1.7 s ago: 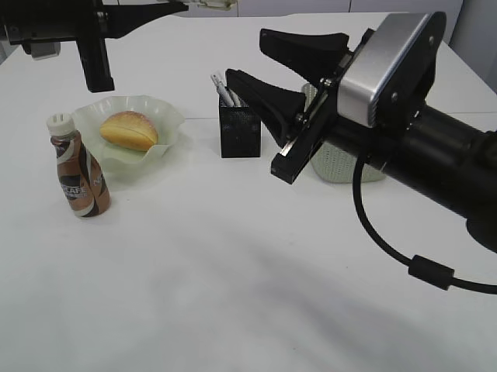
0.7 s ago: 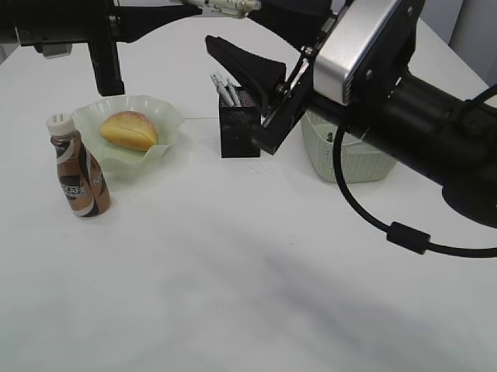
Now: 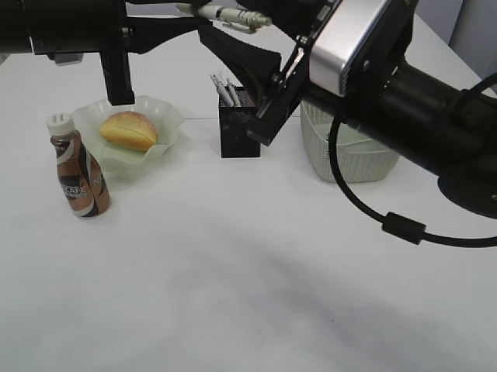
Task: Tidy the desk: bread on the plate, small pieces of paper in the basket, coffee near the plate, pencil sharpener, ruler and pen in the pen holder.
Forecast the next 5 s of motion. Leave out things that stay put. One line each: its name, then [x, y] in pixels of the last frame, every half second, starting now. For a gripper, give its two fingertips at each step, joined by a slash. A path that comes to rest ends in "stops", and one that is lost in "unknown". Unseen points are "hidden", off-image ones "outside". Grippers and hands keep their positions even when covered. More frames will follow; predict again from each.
cream and white pen: [225, 15] [228, 24] [230, 27] [234, 13] [238, 6] [241, 7] [240, 3] [238, 0] [238, 0] [235, 2] [235, 3]
robot's left gripper: [204, 12]/[203, 0] [207, 25]/[207, 15] [210, 24]/[209, 14] [212, 23]/[211, 12] outside [220, 4]/outside [217, 1]/outside [217, 0]/outside [217, 0]/outside [219, 8]/outside [218, 15]/outside
robot's right gripper: [205, 31]/outside [205, 25]/outside [204, 25]/outside [204, 25]/outside [205, 24]/outside [210, 17]/outside [217, 9]/outside outside outside [223, 1]/outside [224, 1]/outside

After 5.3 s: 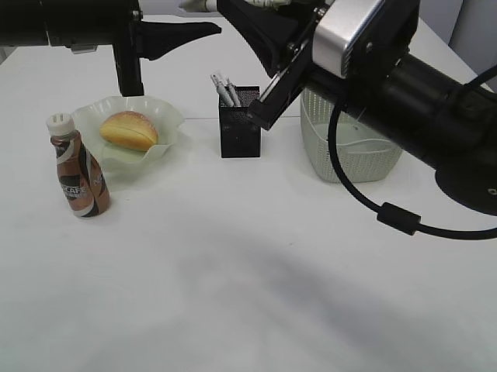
cream and white pen: [235, 3] [235, 3] [239, 11] [245, 32] [253, 50] [281, 84] [306, 77] [292, 59] [262, 48] [253, 53] [254, 64]
robot's left gripper: [215, 19]/outside [201, 25]/outside [151, 18]/outside [77, 34]/outside outside/[9, 8] outside outside outside outside stops
robot's right gripper: [224, 0]/outside [224, 0]/outside [228, 10]/outside [233, 34]/[242, 23] [243, 43]/[252, 36] [269, 101]/[277, 96] [311, 76]/[321, 72] [290, 29]/[300, 27] [258, 25]/[267, 24] [244, 45]/[252, 44] [245, 61]/[253, 60]

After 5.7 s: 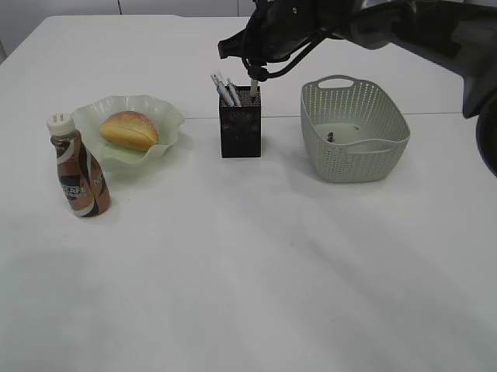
cream and white pen: [255, 79] [250, 88] [246, 98] [242, 105] stops
robot's right gripper: [252, 60]/[260, 58] [246, 67]/[265, 64] [248, 74]/[271, 70] [270, 44]/[297, 40] outside outside outside stops

